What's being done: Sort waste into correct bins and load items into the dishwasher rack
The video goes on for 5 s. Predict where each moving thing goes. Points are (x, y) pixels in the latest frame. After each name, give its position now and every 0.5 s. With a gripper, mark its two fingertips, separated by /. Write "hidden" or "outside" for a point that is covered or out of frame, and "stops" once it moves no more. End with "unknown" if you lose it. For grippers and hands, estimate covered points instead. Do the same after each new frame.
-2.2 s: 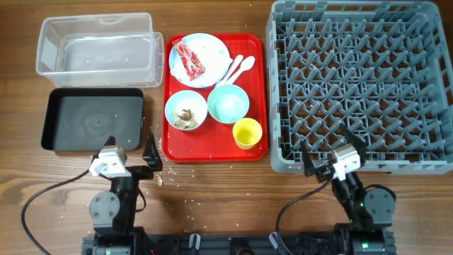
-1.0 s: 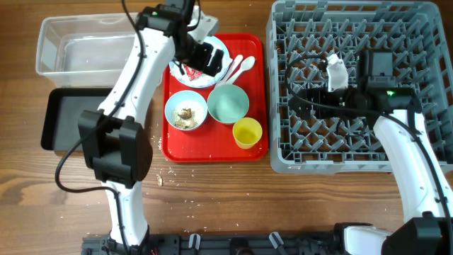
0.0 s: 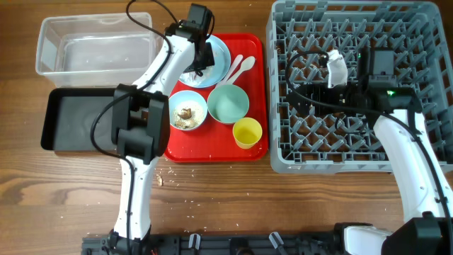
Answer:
white napkin: (196, 65) hidden (108, 55) hidden (108, 55) stops
light blue bowl: (186, 110) (186, 110) (186, 110) (186, 110) (186, 110) (185, 111) (184, 112) (155, 110) (105, 100) (95, 93) (114, 105)
rice and food scraps: (185, 117) (185, 117) (185, 117) (185, 117) (185, 117) (185, 118) (184, 118) (153, 115) (102, 114) (98, 120) (98, 120)
robot's left gripper: (200, 64)/(200, 64) (106, 36)/(118, 28) (105, 28)/(134, 16) (180, 93)/(208, 90) (197, 95)/(215, 91) (190, 94)/(203, 87) (196, 102)/(197, 102) (172, 86)/(172, 86) (100, 91)/(100, 91) (71, 77)/(71, 77) (85, 88)/(85, 88)

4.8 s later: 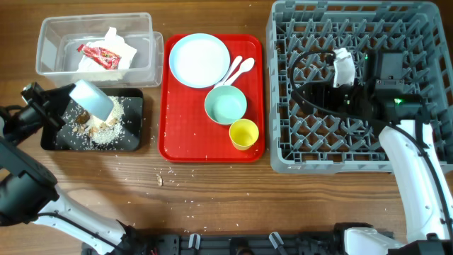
light blue bowl: (92, 100) (146, 113) (190, 124) stops
yellow cup: (243, 135) (243, 135) (243, 135) (245, 134) (250, 132) (251, 80) (250, 79) (248, 78) (292, 104) (301, 128) (298, 133)
robot's left gripper: (75, 85)/(75, 85) (158, 87)/(158, 87) (203, 120)/(216, 119) (228, 121)/(244, 125) (239, 128)/(239, 128) (238, 83)/(238, 83) (239, 82)/(239, 82) (238, 83)/(239, 78) (175, 74)/(188, 66) (163, 81)/(180, 73) (163, 83)/(179, 74)
robot's right gripper: (293, 94)/(320, 90) (293, 94)/(320, 90) (293, 94)/(320, 90) (294, 94)/(321, 90) (294, 94)/(322, 91) (277, 82)/(284, 65) (257, 96)/(257, 77) (258, 90)/(259, 76) (293, 109)/(315, 111) (296, 132)/(319, 134) (283, 116)/(319, 118)

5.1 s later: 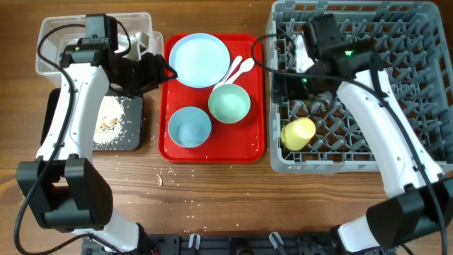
light blue bowl: (190, 127) (190, 127) (190, 127) (190, 127) (190, 127) (190, 127) (190, 127) (195, 128) (227, 111) (332, 46) (319, 57)
mint green bowl: (229, 103) (230, 100) (231, 97) hidden (314, 14) (300, 25) (290, 46) stops
robot's left gripper: (160, 84)/(177, 75) (119, 76)/(154, 65) stops
robot's right gripper: (272, 95)/(307, 94) (242, 100)/(254, 98) (252, 93)/(252, 93) outside (324, 6)/(325, 6) (298, 20)/(302, 16) (245, 49)/(268, 30) (207, 124)/(221, 122) (226, 125)/(226, 125) (382, 49)/(382, 49) (323, 44)/(323, 44)

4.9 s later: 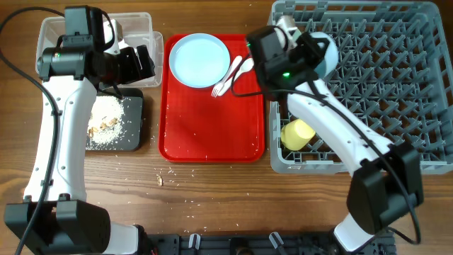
light blue bowl: (320, 55) (313, 67) (301, 82) (293, 93) stops
light blue plate: (200, 60) (200, 60) (200, 60) (200, 60) (200, 60) (200, 60) (197, 68) (222, 66) (303, 11) hidden (331, 47)
white plastic spoon: (237, 76) (237, 76) (237, 76) (237, 76) (237, 76) (237, 76) (241, 79) (246, 81) stops
robot's right gripper: (326, 42)/(327, 42) (323, 59)/(323, 58) (284, 77)/(292, 55) (246, 51)/(276, 30) (214, 71)/(233, 68) (218, 71)/(229, 72) (222, 76)/(226, 76) (232, 58)/(233, 58) (378, 3)/(379, 3) (363, 20)/(363, 20) (328, 33)/(365, 21)

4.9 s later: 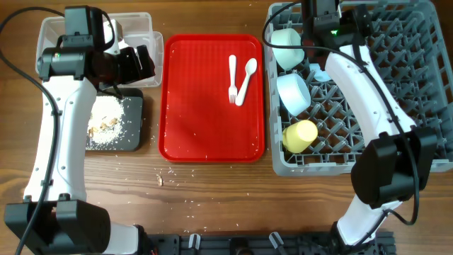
white plastic spoon: (246, 81) (246, 81) (246, 81) (246, 81) (246, 83) (290, 82) (324, 98) (327, 130) (319, 136) (319, 136) hidden
robot's right gripper: (333, 32)/(369, 17) (245, 33)/(274, 31) (238, 74)/(255, 78) (245, 79)/(249, 80) (245, 80)/(246, 81) (248, 65)/(250, 65) (337, 97)/(338, 98) (327, 111)/(338, 112) (223, 65)/(236, 63) (229, 83)/(242, 84) (233, 90)/(234, 90)

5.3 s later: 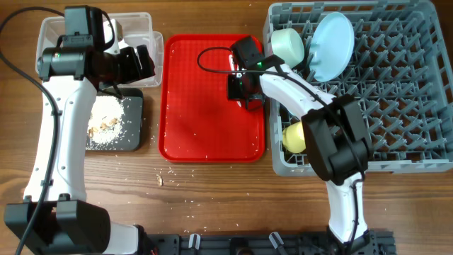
white plastic fork: (235, 81) hidden hidden (328, 127) stops
robot's left gripper: (118, 76)/(153, 65) (118, 76)/(153, 66) (118, 76)/(153, 65) (118, 76)/(153, 66) (118, 76)/(153, 66) (118, 76)/(153, 66) (118, 76)/(154, 66) (105, 51)/(144, 43) (117, 124)/(154, 125) (119, 135)/(155, 134) (119, 135)/(155, 134)
robot's right gripper: (235, 95)/(235, 95) (330, 87)/(331, 87) (324, 120)/(346, 125) (350, 97)/(398, 102) (366, 99)/(416, 107) (324, 126)/(360, 126) stops

